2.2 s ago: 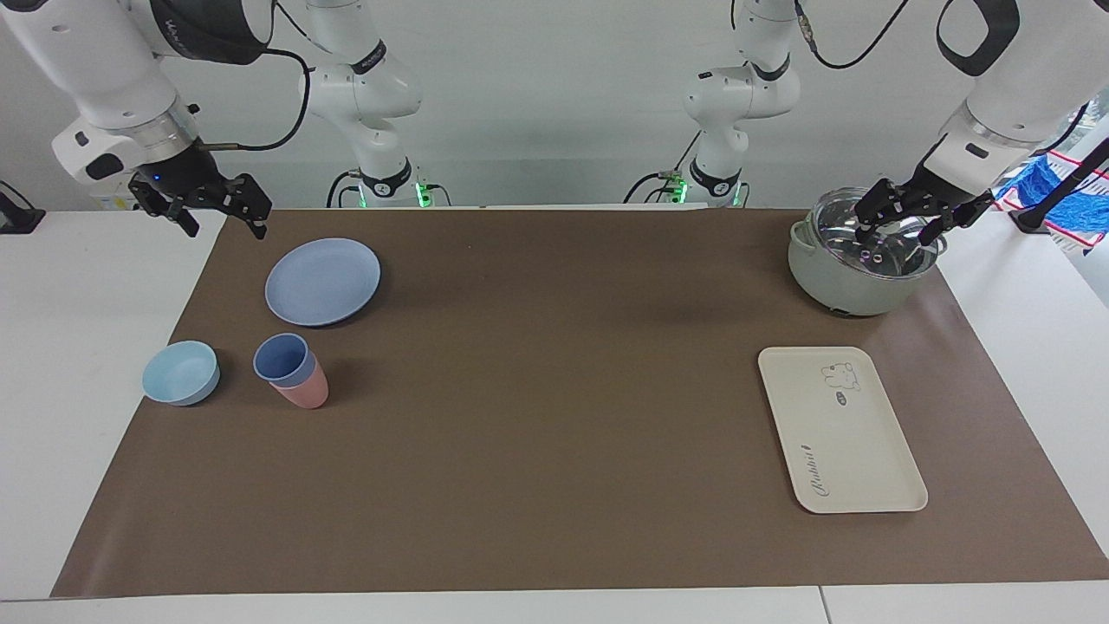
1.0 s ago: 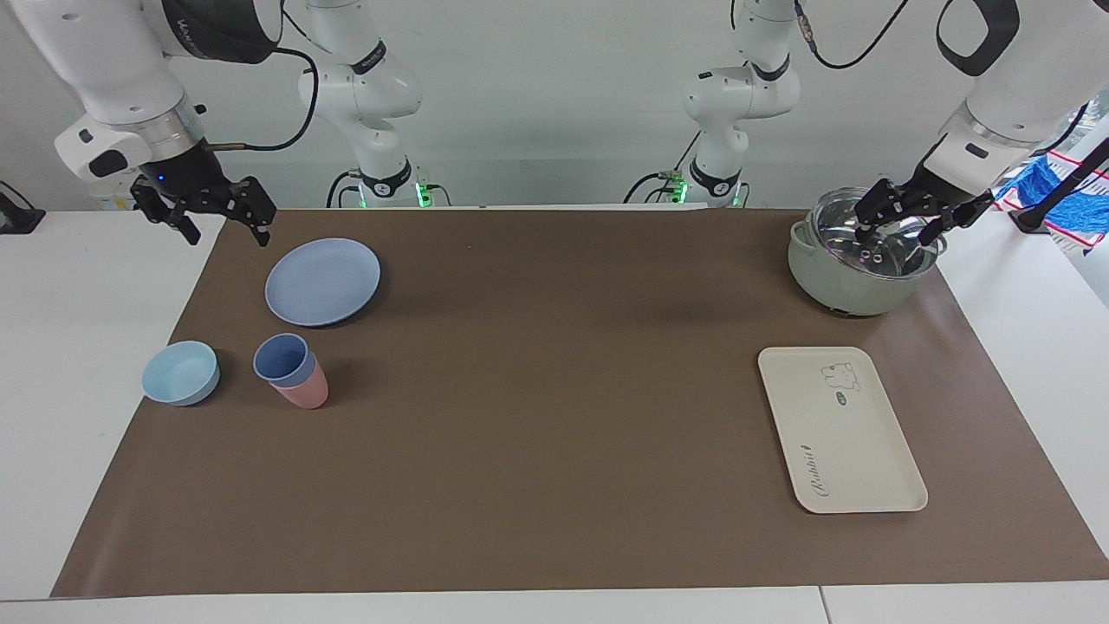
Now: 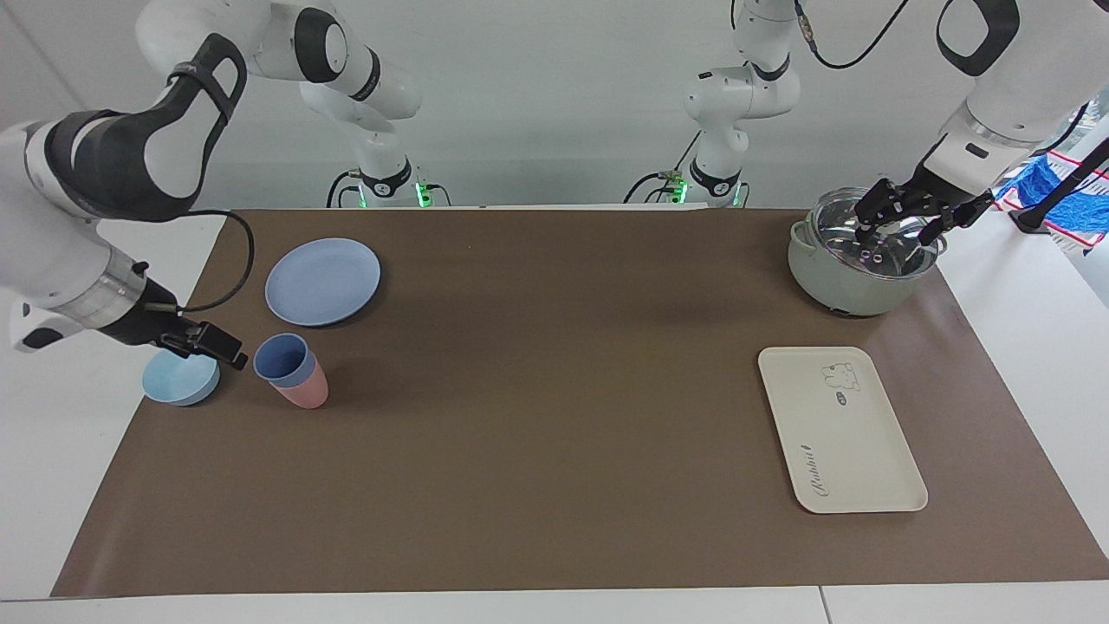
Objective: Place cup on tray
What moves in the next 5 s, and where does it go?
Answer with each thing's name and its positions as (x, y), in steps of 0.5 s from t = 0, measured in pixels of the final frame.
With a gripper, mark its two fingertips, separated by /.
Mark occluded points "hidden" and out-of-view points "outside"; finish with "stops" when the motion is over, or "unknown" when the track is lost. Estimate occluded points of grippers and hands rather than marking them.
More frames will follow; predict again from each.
blue cup: (289, 367) (289, 367) (289, 367) (289, 367) (289, 367) (289, 367) (293, 364) (287, 350) (321, 339) (427, 328) (549, 311)
pink cup: (296, 378) (296, 378) (296, 378) (296, 378) (296, 378) (296, 378) (301, 375) (299, 364) (335, 353) (437, 341) (552, 322)
robot's left gripper: (864, 238)/(923, 239) (864, 238)/(923, 239) (864, 238)/(923, 239) (864, 238)/(923, 239) (864, 238)/(923, 239) (864, 238)/(923, 239) (864, 238)/(923, 239) (864, 238)/(923, 239) (864, 238)/(923, 239) (856, 245)/(913, 241) (778, 256)/(827, 241)
robot's right gripper: (193, 354)/(242, 366) (209, 391)/(240, 414) (239, 390)/(257, 421) (273, 374)/(285, 409) (284, 366)/(294, 404) (297, 364)/(305, 403) (310, 367)/(315, 399) (307, 353)/(308, 384) (340, 340)/(342, 374) (453, 326)/(455, 367) (565, 312)/(564, 353)

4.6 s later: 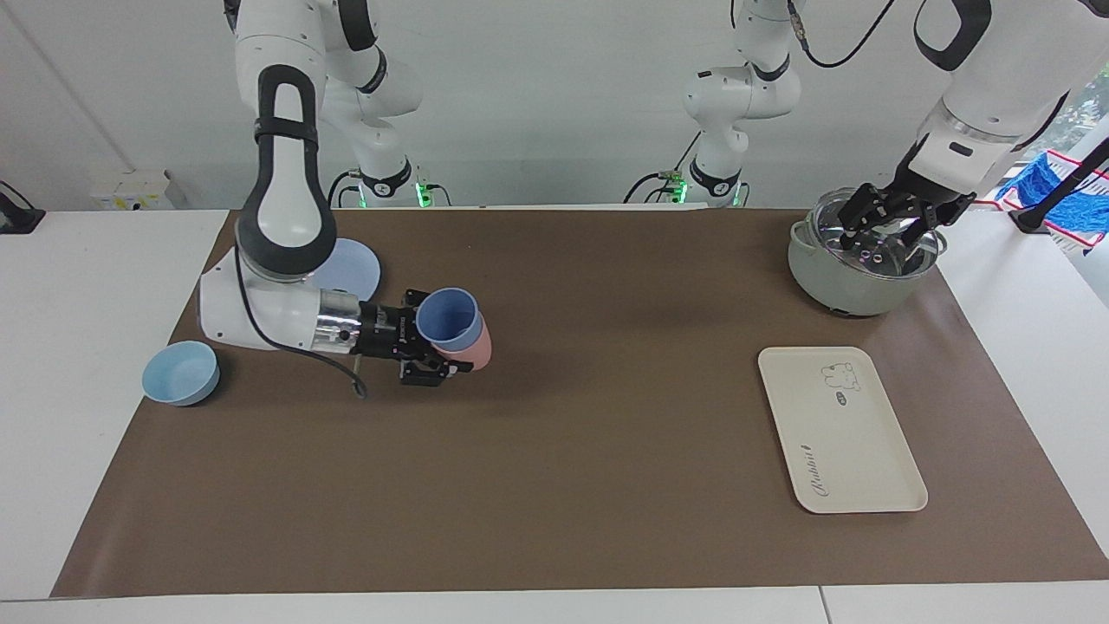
blue cup: (452, 326) (574, 308) (617, 300) (627, 300) (635, 292) (654, 286) (769, 299) (830, 350) (837, 378) (844, 381) (847, 389)
pink cup: (461, 338) (576, 318) (616, 311) (626, 310) (626, 311) (625, 312) (611, 319) (544, 337) (418, 349) (331, 354) (314, 367)
robot's left gripper: (847, 245)/(904, 241) (758, 264)/(803, 245) (672, 292)/(708, 271) (646, 296)/(681, 276) (649, 290)/(653, 288) (675, 269)/(677, 268) (798, 280)/(799, 279) (852, 345)/(853, 345) (858, 371)/(860, 370) (862, 372)/(863, 371) (867, 378)/(869, 377)
robot's right gripper: (474, 324)/(476, 365) (582, 307)/(580, 348) (620, 301)/(617, 339) (628, 302)/(623, 339) (629, 302)/(624, 339) (628, 304)/(622, 341) (619, 310)/(613, 347) (557, 328)/(552, 367) (414, 341)/(410, 378) (343, 344)/(340, 379) (323, 360)/(325, 394)

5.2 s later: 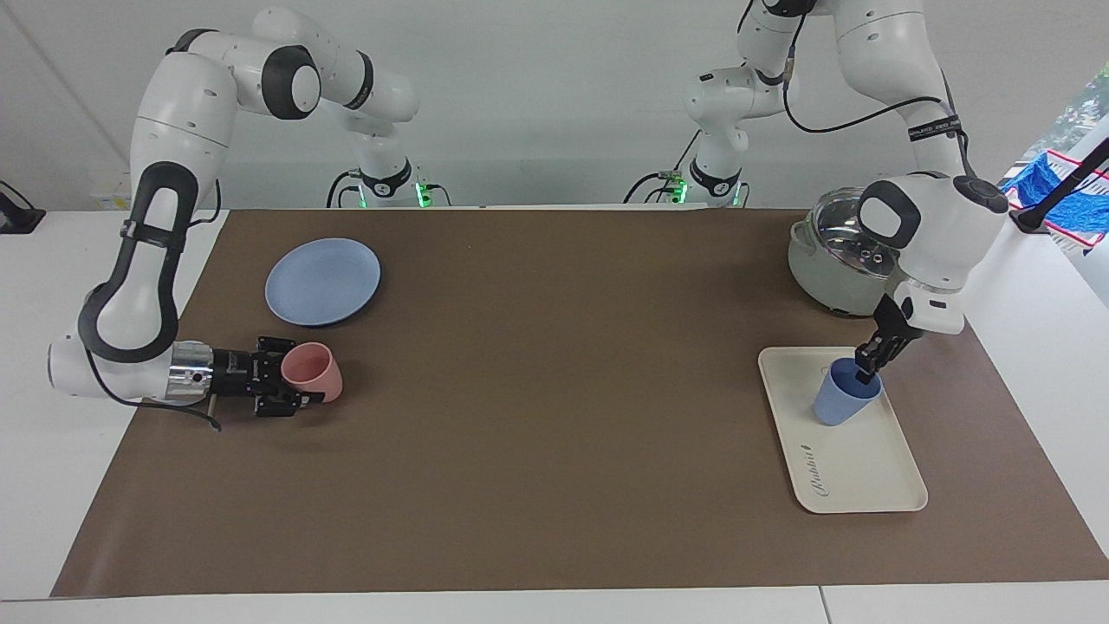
robot's left gripper: (865, 380)/(867, 379) (859, 378)/(878, 368) (847, 326)/(897, 322) (856, 270)/(913, 271) (851, 272)/(909, 274) (856, 251)/(915, 250) (856, 255)/(913, 250) (852, 256)/(907, 249) (851, 255)/(905, 248) stops
robot's right gripper: (322, 363)/(325, 396) (321, 362)/(325, 396) (306, 359)/(309, 400) (260, 361)/(267, 398) (221, 324)/(244, 348) (199, 266)/(248, 277) (205, 208)/(266, 212) (228, 204)/(289, 207) (221, 215)/(282, 218) stops

